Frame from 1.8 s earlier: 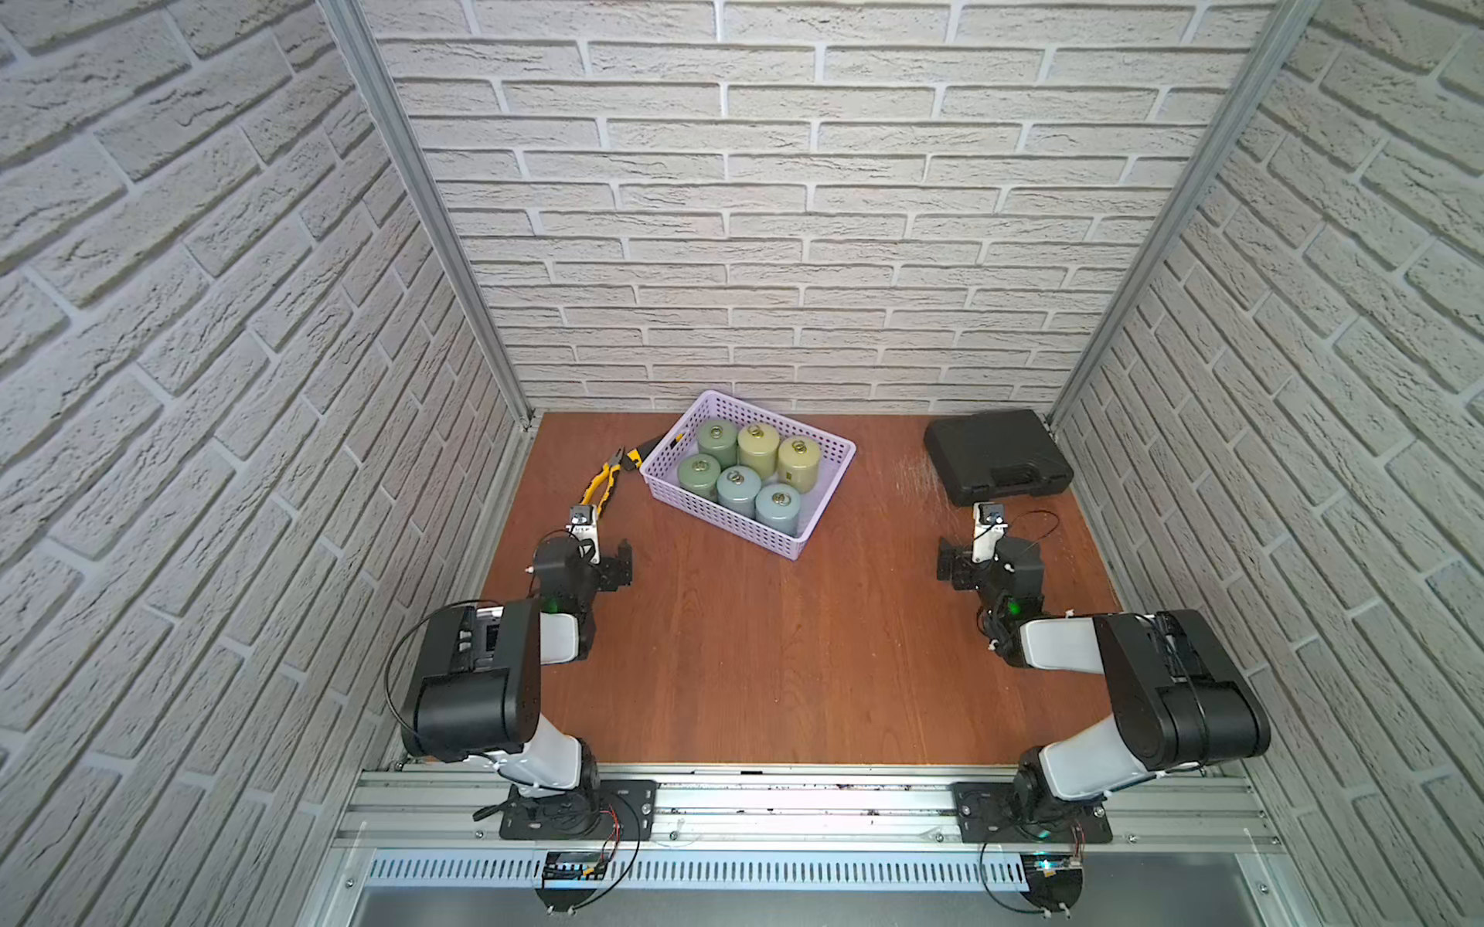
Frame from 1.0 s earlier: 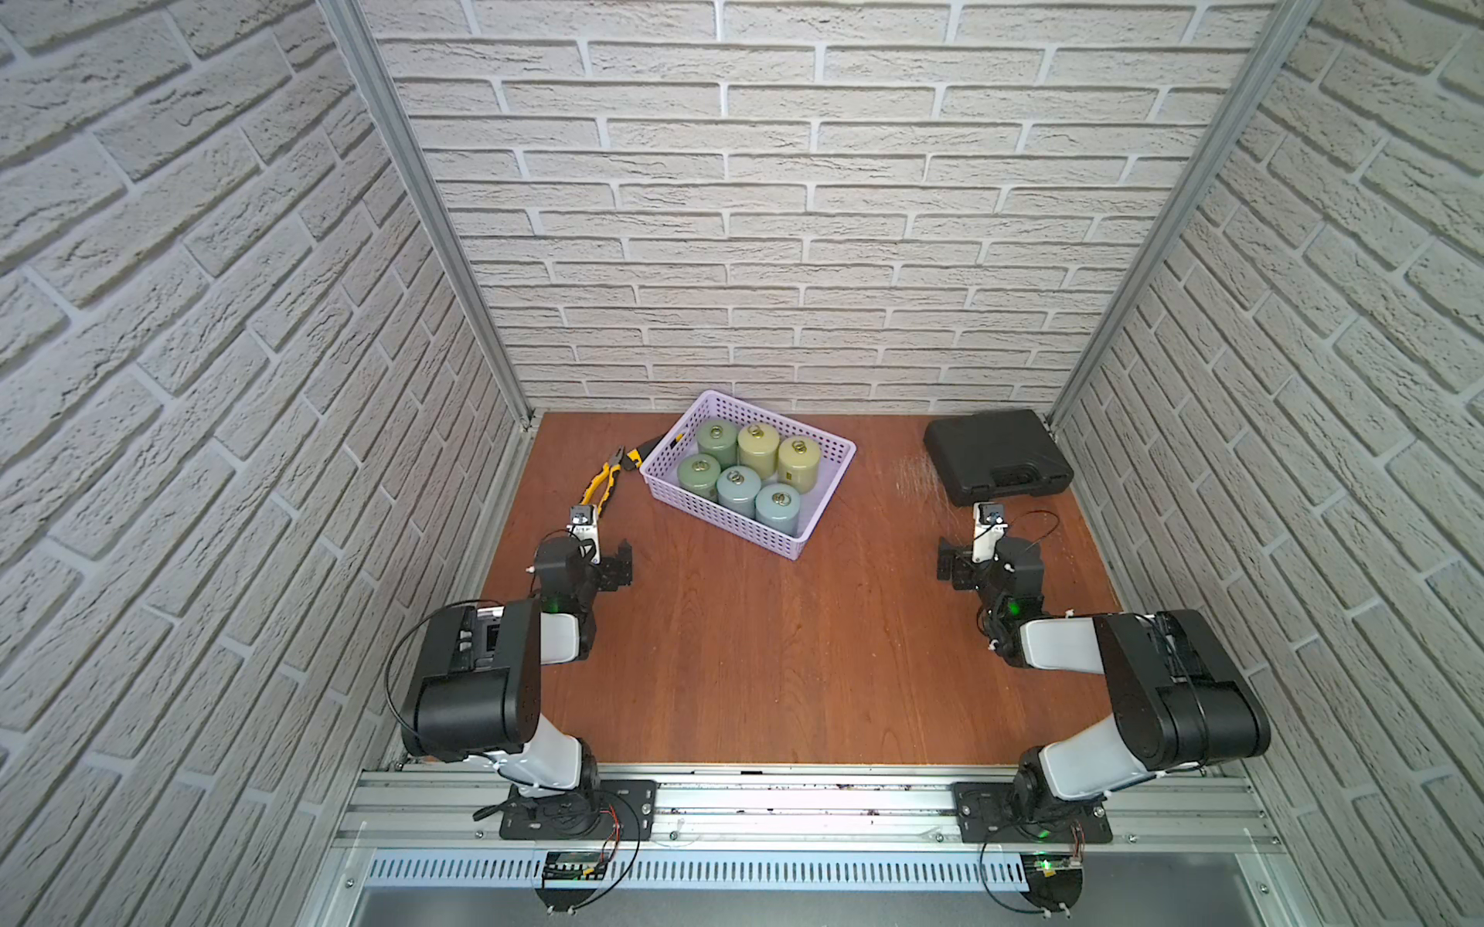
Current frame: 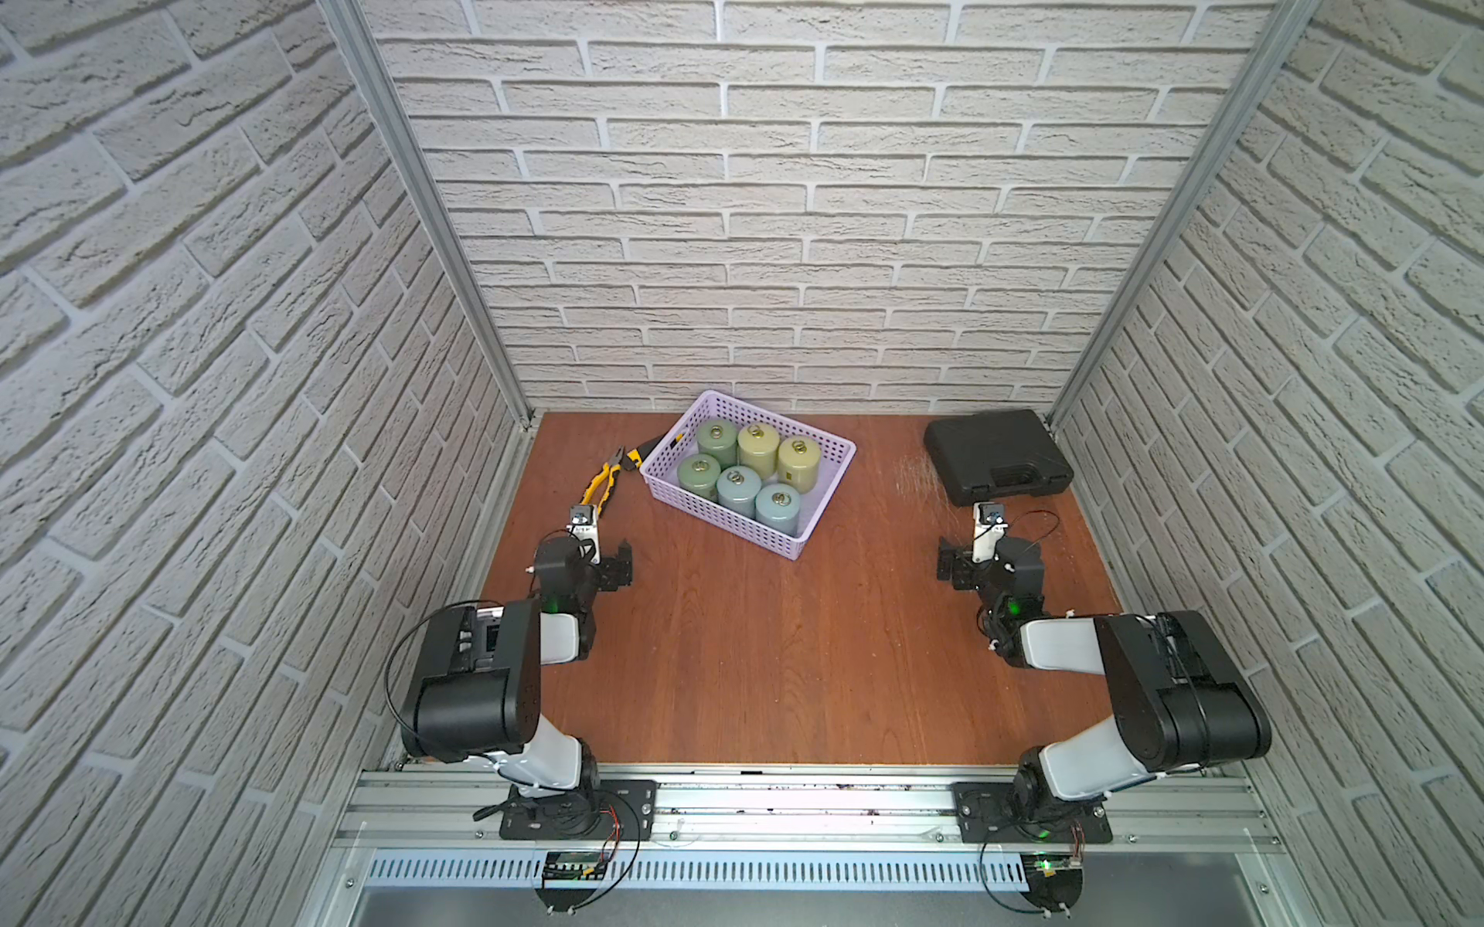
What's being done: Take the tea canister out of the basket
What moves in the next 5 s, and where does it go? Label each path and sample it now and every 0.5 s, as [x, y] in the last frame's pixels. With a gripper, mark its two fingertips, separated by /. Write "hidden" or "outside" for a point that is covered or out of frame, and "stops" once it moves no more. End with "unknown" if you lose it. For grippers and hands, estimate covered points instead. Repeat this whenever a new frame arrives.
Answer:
purple plastic basket: [747, 473] [747, 473] [747, 473] [747, 473] [747, 473] [747, 473] [747, 473] [748, 475] [760, 487] [780, 508] [798, 522]
pale blue tea canister: [777, 508] [777, 508] [777, 508] [777, 508] [777, 508] [777, 508] [777, 508] [781, 508] [798, 520] [825, 540] [848, 555]
green tea canister: [698, 477] [698, 477] [698, 477] [698, 477] [698, 477] [698, 477] [698, 477] [700, 479] [714, 495] [736, 521] [754, 541]
pale blue tea canister: [737, 489] [737, 489] [737, 489] [737, 489] [737, 489] [737, 489] [737, 489] [741, 491] [756, 507] [781, 530] [801, 547]
green tea canister: [716, 443] [716, 443] [716, 443] [716, 443] [716, 443] [716, 443] [716, 443] [716, 444] [726, 459] [743, 481] [755, 500]
yellow tea canister: [758, 447] [758, 447] [758, 447] [758, 447] [758, 447] [758, 447] [758, 447] [758, 449] [769, 462] [787, 481] [799, 496]
yellow tea canister: [798, 463] [798, 463] [798, 463] [798, 463] [798, 463] [798, 463] [798, 463] [798, 463] [810, 473] [830, 489] [845, 502]
robot's left gripper: [571, 542]/[625, 544] [537, 507]/[599, 499] [528, 524]/[590, 503] [558, 553]/[612, 524] [567, 564]/[621, 536] [569, 567]/[623, 539] [570, 568]/[623, 539] [569, 568]/[623, 540] [563, 557]/[621, 534] [595, 546]/[652, 531] [634, 528]/[686, 519]
robot's right gripper: [942, 539]/[996, 539] [960, 488]/[1017, 494] [895, 477]/[947, 486] [831, 474]/[878, 486] [816, 481]/[854, 492] [820, 489]/[844, 498] [823, 491]/[839, 497] [824, 494]/[831, 497] [839, 499]/[845, 502] [873, 524]/[880, 526] [889, 533]/[896, 535]

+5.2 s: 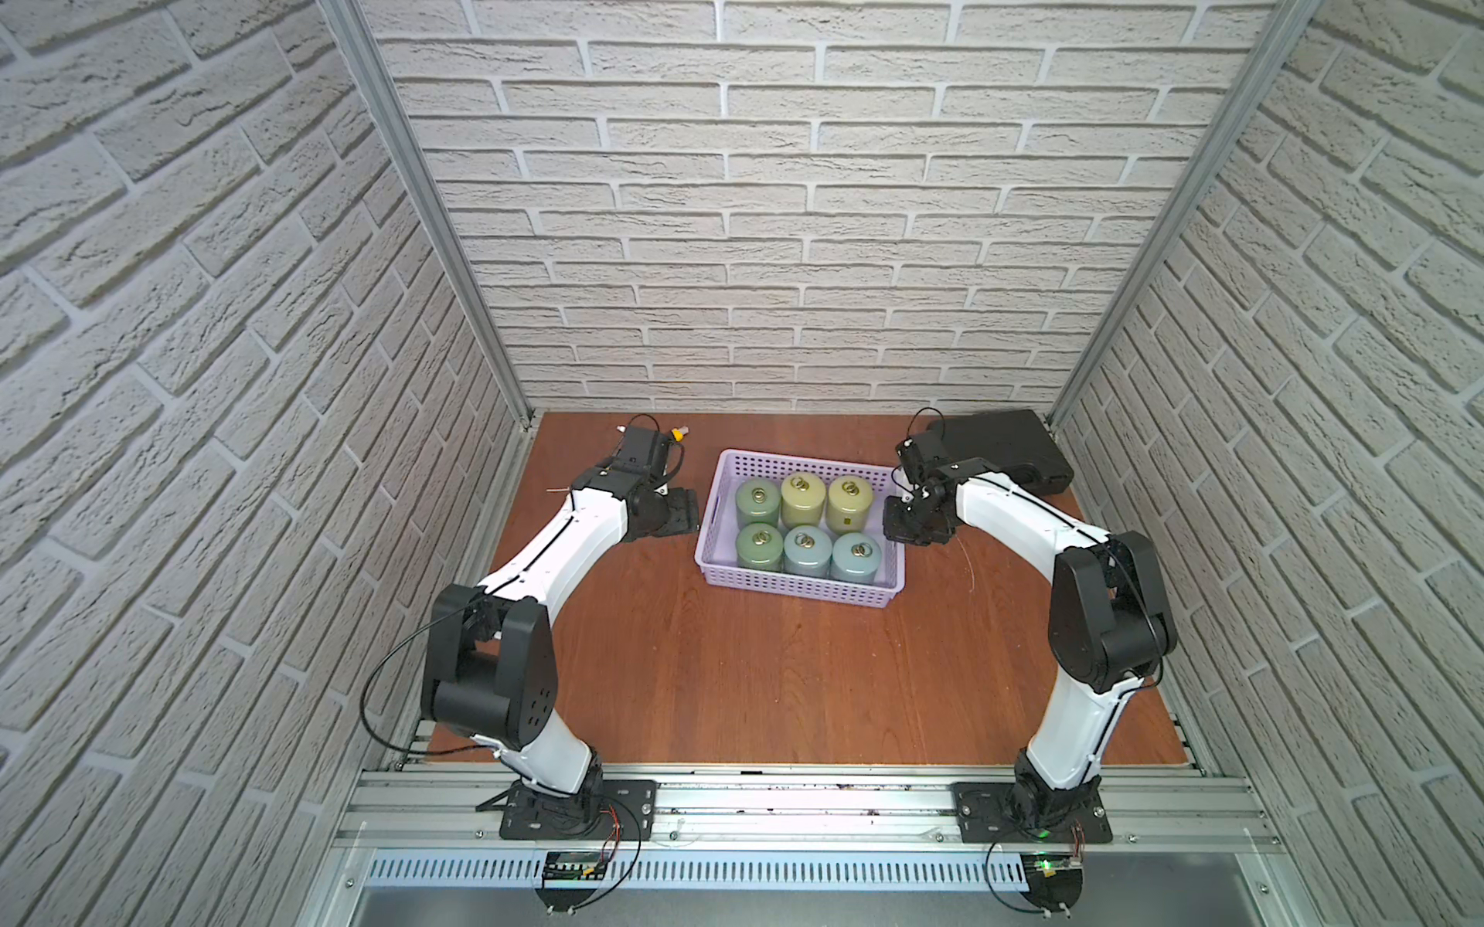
green tea canister: [758, 547] [758, 547] [758, 547] [764, 555] [768, 562] [768, 572] stops
green tea canister: [758, 505] [758, 505] [758, 505] [761, 511] [762, 518] [758, 531] stops
robot's left gripper: [649, 525]/[695, 519] [681, 521]/[718, 518] [695, 529]/[719, 527] [711, 533]/[717, 532] [710, 546]/[717, 545] [707, 558]/[714, 557] [704, 564]/[711, 563] [681, 569]/[715, 563] [654, 552]/[712, 542] [645, 573]/[704, 568] [636, 602]/[694, 598]
robot's right gripper: [892, 535]/[899, 536] [893, 535]/[900, 536] [893, 535]/[900, 536] [897, 538]/[904, 539] [900, 541]/[907, 542] [899, 544]/[906, 545] [899, 549]/[906, 550] [894, 548]/[922, 551] [886, 532]/[937, 534] [877, 545]/[926, 530] [866, 574]/[905, 543]

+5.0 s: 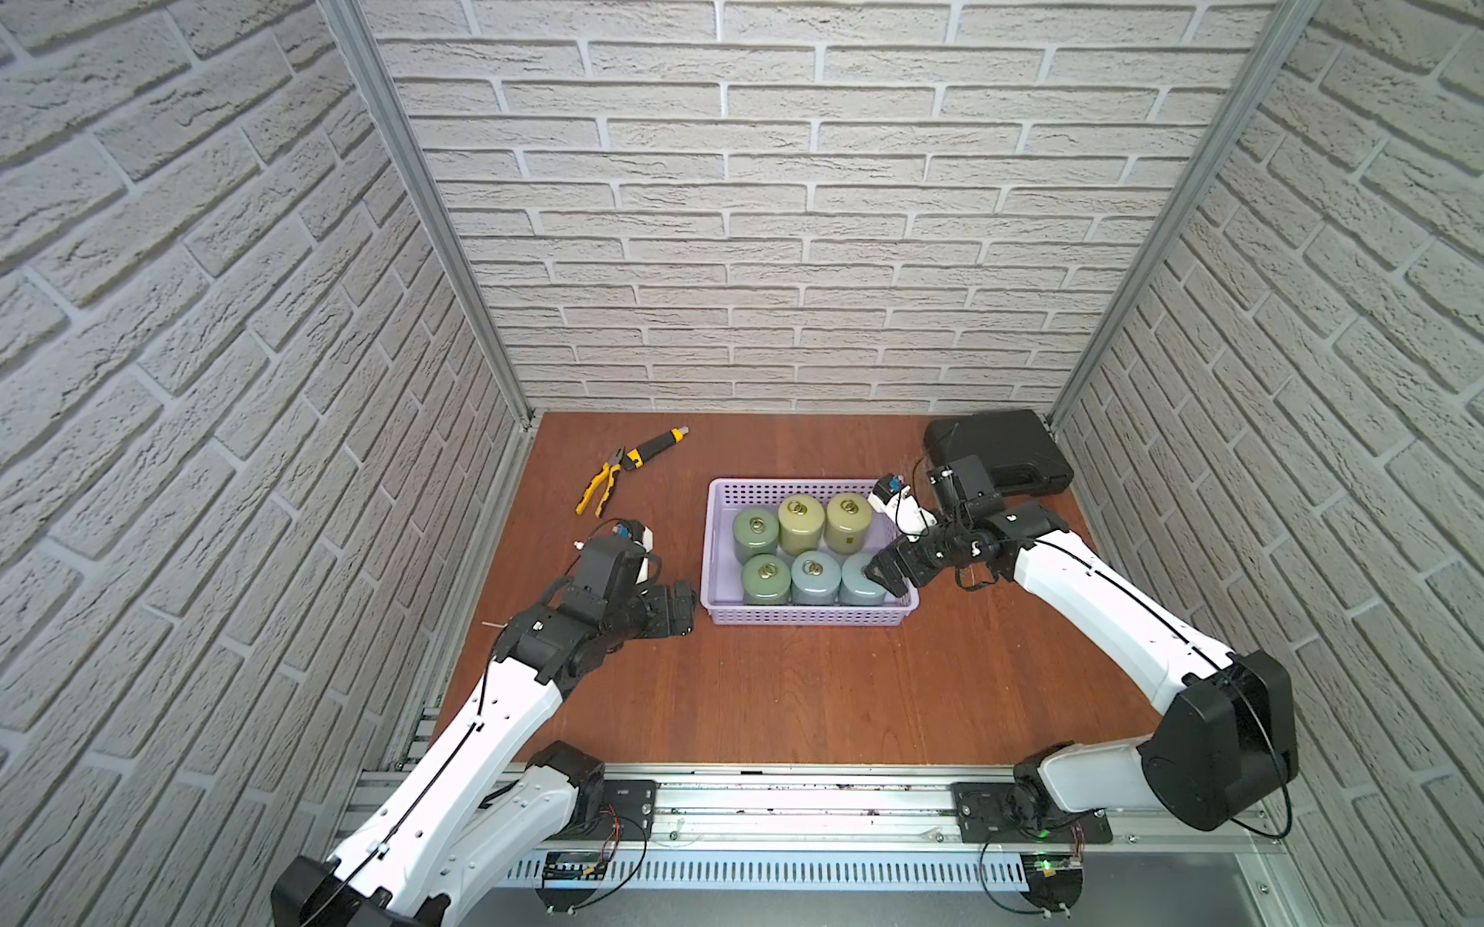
pale blue tea canister: [865, 579] [865, 579] [865, 579] [865, 579] [865, 579] [865, 579] [868, 572] [873, 575] [863, 597] [851, 633] [842, 660]
robot's left gripper: [636, 602]/[694, 598] [633, 604]/[692, 599] [629, 607]/[688, 602] [627, 610]/[686, 603] [624, 612]/[683, 605] [618, 612]/[678, 604] [613, 615]/[673, 606] stops
robot's right gripper: [866, 574]/[905, 543] [853, 589]/[891, 557] [846, 589]/[883, 557] [844, 595]/[879, 565] [846, 594]/[879, 567] [849, 586]/[884, 562] [851, 570]/[889, 547] [857, 568]/[898, 546] [846, 589]/[887, 564] [829, 638]/[871, 608] [810, 674]/[853, 641]

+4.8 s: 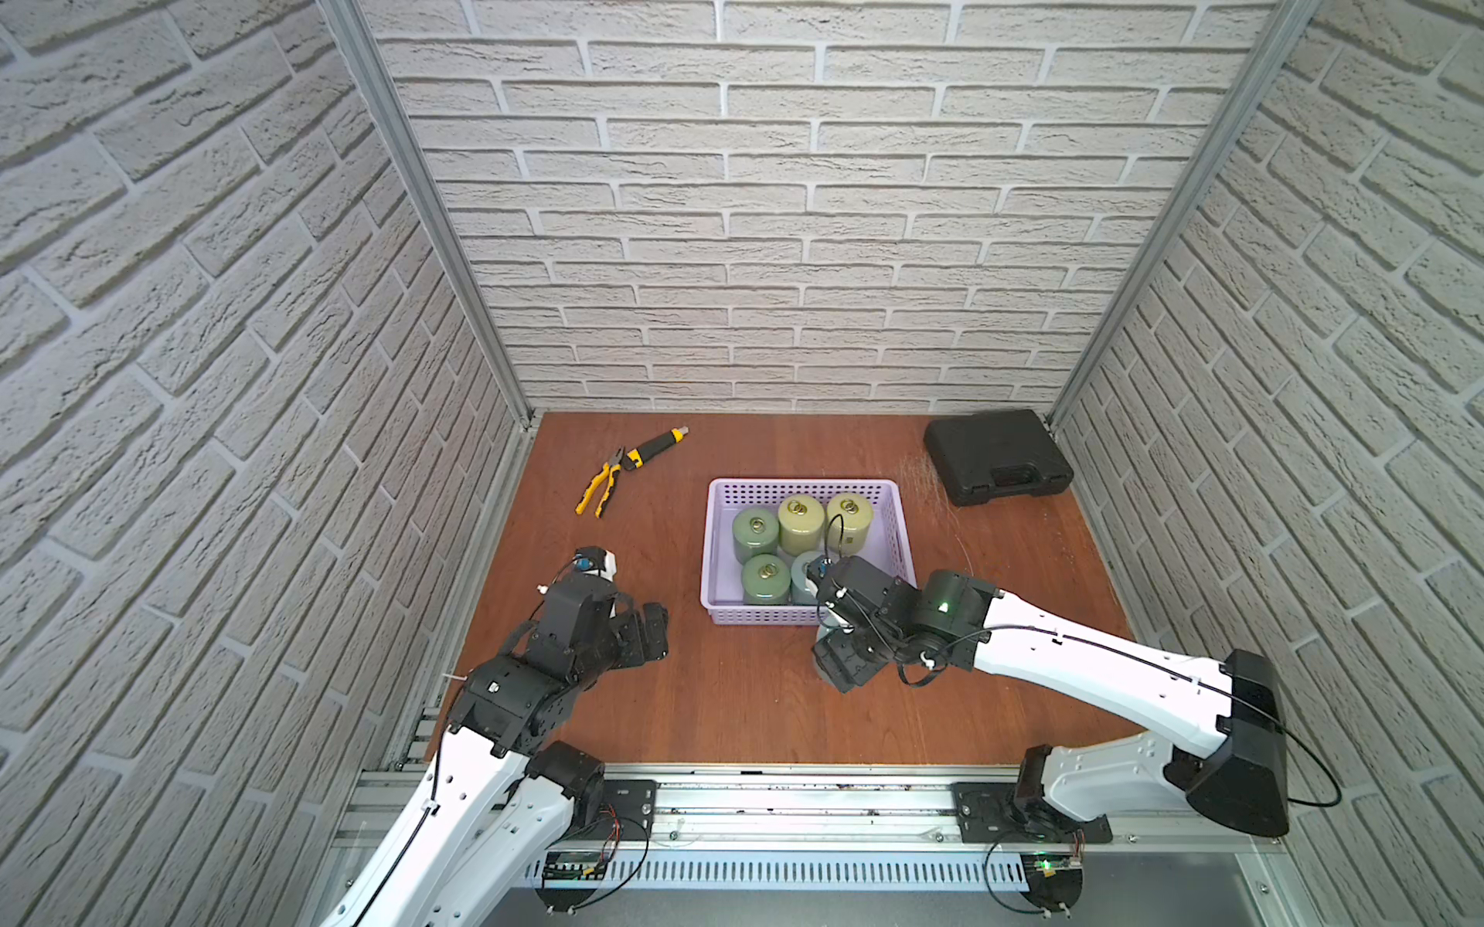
pale blue tea canister: [842, 660] hidden hidden hidden hidden hidden hidden hidden [819, 725] stops
robot's left gripper: [604, 624]/[666, 615] [605, 621]/[668, 614] [607, 617]/[669, 611] [608, 616]/[670, 610] [608, 616]/[670, 610] [608, 616]/[670, 610] [608, 616]/[670, 610] [609, 616]/[671, 610] [625, 601]/[686, 596] [653, 582]/[712, 580] [689, 557]/[747, 560]
robot's right gripper: [818, 664]/[861, 631] [796, 700]/[840, 664] [789, 724]/[835, 689] [791, 739]/[837, 705] [789, 744]/[835, 710] [787, 746]/[833, 712] [788, 747]/[834, 714] [783, 746]/[837, 708] [784, 711]/[842, 674] [823, 647]/[884, 624] [848, 622]/[908, 608]

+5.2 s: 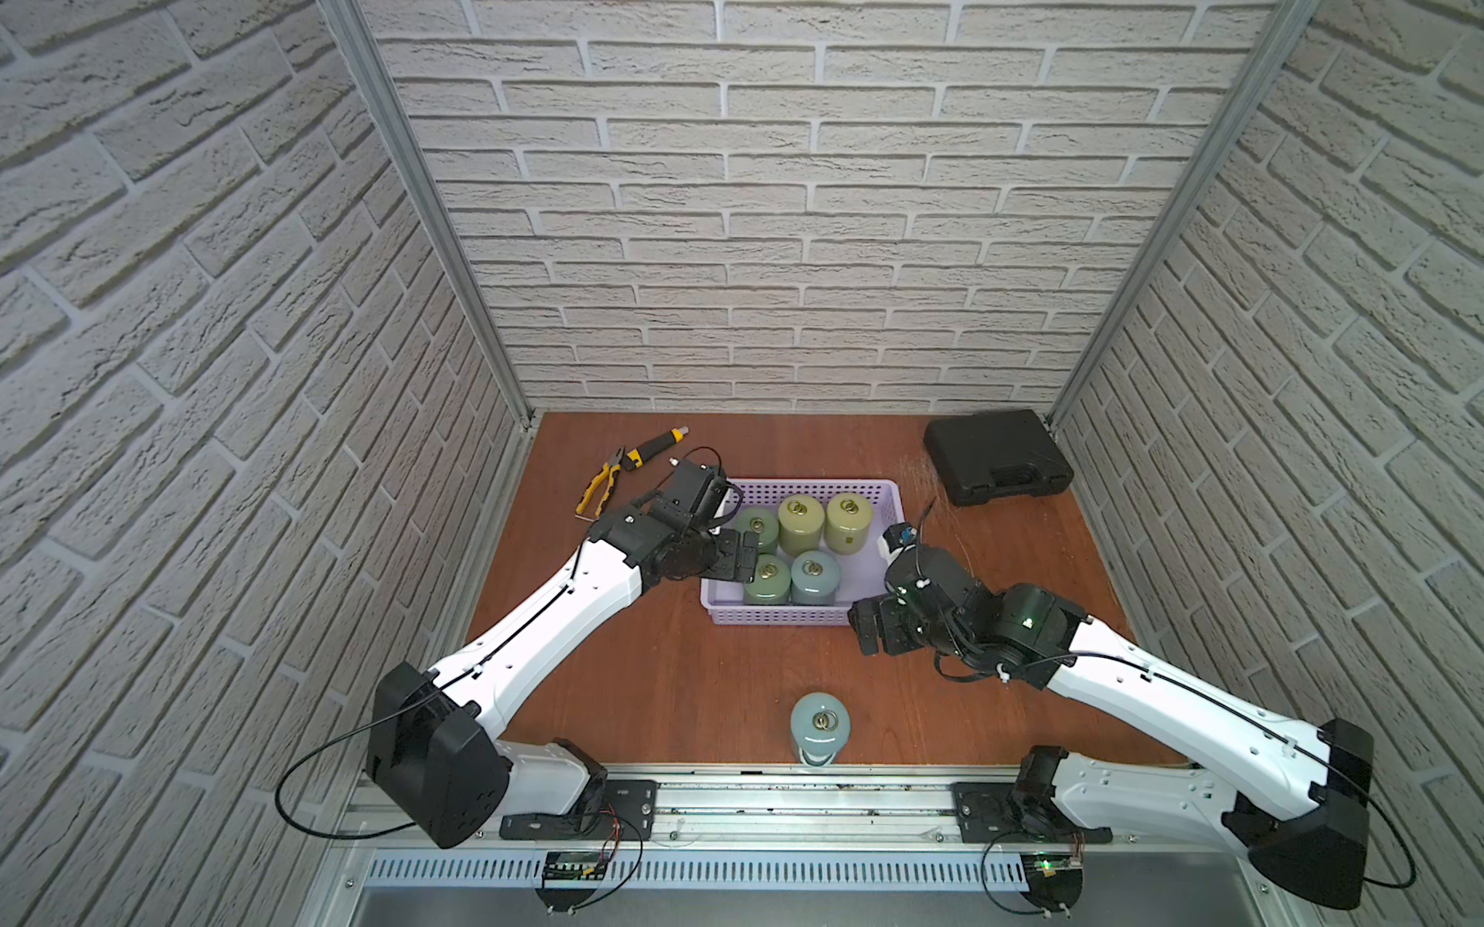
robot's left gripper: [698, 554]/[756, 560] [722, 557]/[778, 570] [734, 560]/[789, 574] [738, 571]/[792, 588] [740, 576]/[791, 593] [743, 578]/[789, 594] [743, 578]/[789, 594] [735, 568]/[783, 584] [728, 556]/[778, 572] [722, 551]/[774, 565] [714, 579]/[768, 594]
robot's right gripper: [849, 617]/[908, 604] [857, 614]/[917, 602] [865, 611]/[925, 600] [874, 613]/[934, 604] stops

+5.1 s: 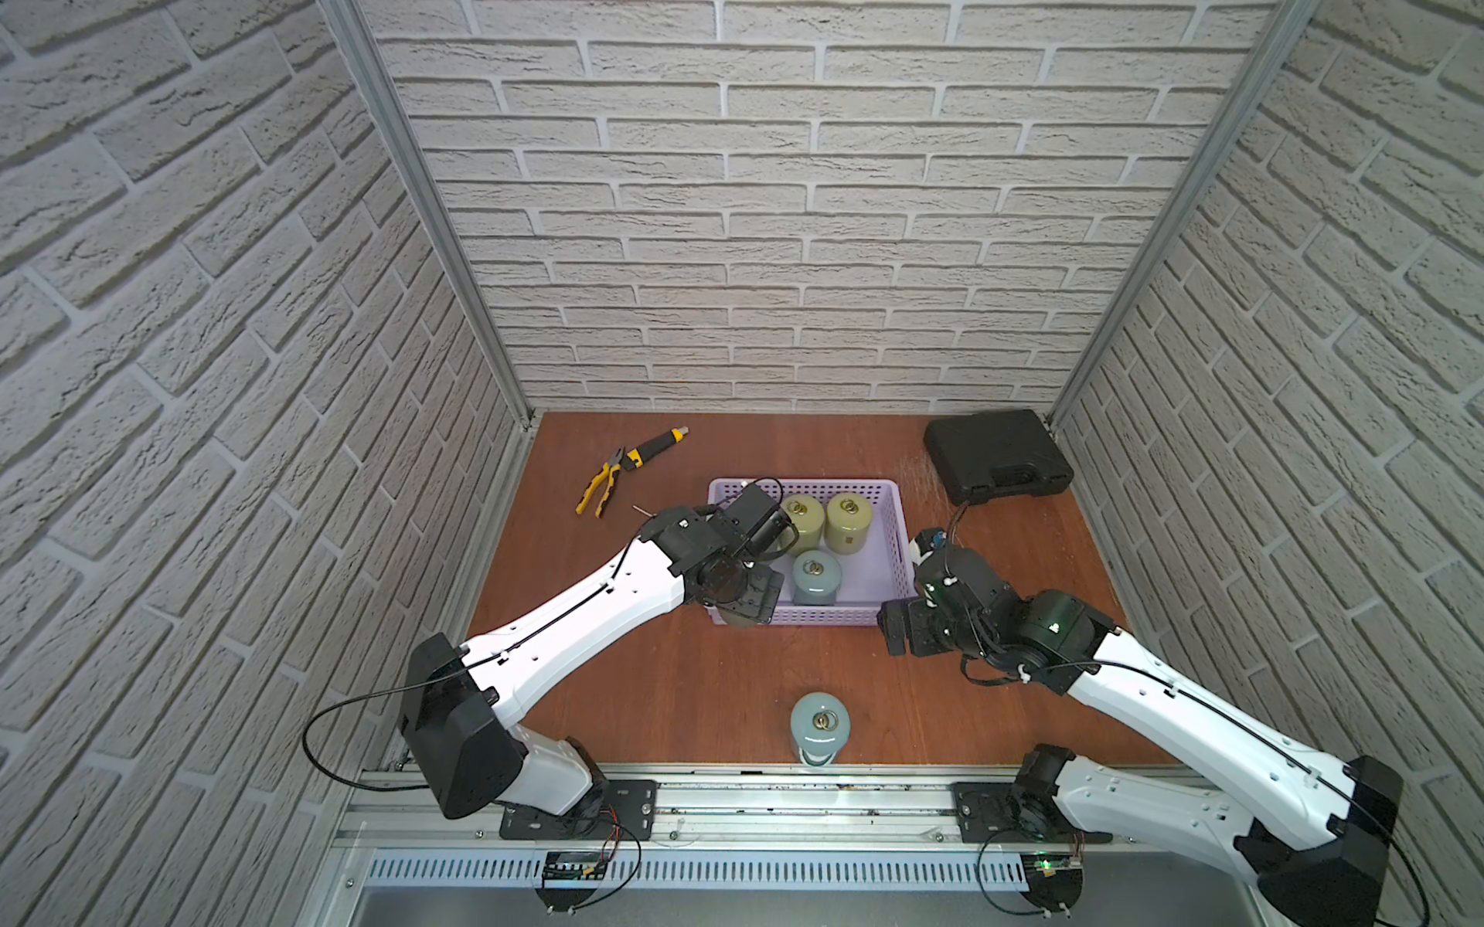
green tea canister: [742, 600] [744, 630] hidden hidden hidden hidden hidden hidden hidden [747, 728] [747, 728]
robot's left gripper: [714, 585]/[767, 602] [716, 615]/[770, 633] [715, 649]/[770, 671] [715, 682]/[769, 705] [717, 699]/[771, 720] [725, 711]/[780, 731] [719, 720]/[775, 738] [717, 724]/[773, 740] [714, 723]/[777, 741] [710, 715]/[775, 731] [700, 683]/[767, 694]
robot's right gripper: [879, 620]/[939, 611] [876, 618]/[936, 609] [874, 612]/[935, 604] [873, 608]/[934, 599] [871, 608]/[932, 599] [871, 608]/[932, 598] [872, 609]/[933, 599] [872, 609]/[933, 599] [872, 609]/[933, 599] [871, 609]/[932, 600] [849, 606]/[908, 593]

